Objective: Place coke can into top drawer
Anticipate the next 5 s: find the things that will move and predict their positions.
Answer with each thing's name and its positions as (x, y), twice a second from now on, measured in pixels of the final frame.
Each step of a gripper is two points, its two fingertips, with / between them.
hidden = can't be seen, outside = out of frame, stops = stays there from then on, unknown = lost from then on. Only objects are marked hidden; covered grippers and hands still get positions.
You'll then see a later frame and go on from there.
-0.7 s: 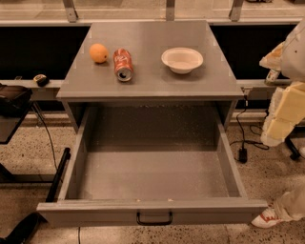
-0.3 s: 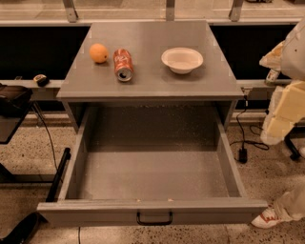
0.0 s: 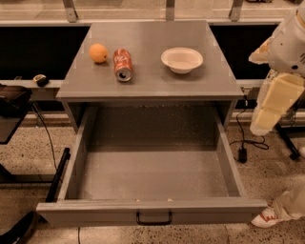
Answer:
red coke can: (123, 65) (123, 65) (123, 65) (123, 65) (123, 65) (123, 65) (122, 66) (117, 67) (102, 68) (108, 68) (136, 82)
robot gripper with yellow fingers: (257, 133)/(250, 59) (201, 96)/(200, 35) (161, 81)/(172, 31) (128, 77)/(155, 37) (101, 75)/(141, 44) (90, 74)/(135, 50) (87, 77)/(132, 56) (89, 81)/(129, 60) (96, 81)/(118, 63) (110, 83)/(120, 61) (144, 99)/(146, 71)

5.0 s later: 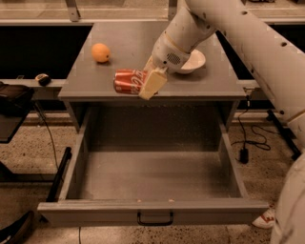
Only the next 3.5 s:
red coke can: (136, 82) (143, 82) (130, 103) (112, 132) (100, 160) (103, 164) (106, 168) (109, 171)
robot gripper with yellow fingers: (144, 99)/(146, 71) (152, 98)/(148, 70) (140, 119)/(136, 91) (121, 148)/(119, 122) (109, 173)/(106, 150) (112, 178)/(109, 153) (115, 183)/(112, 157) (117, 187)/(114, 159)

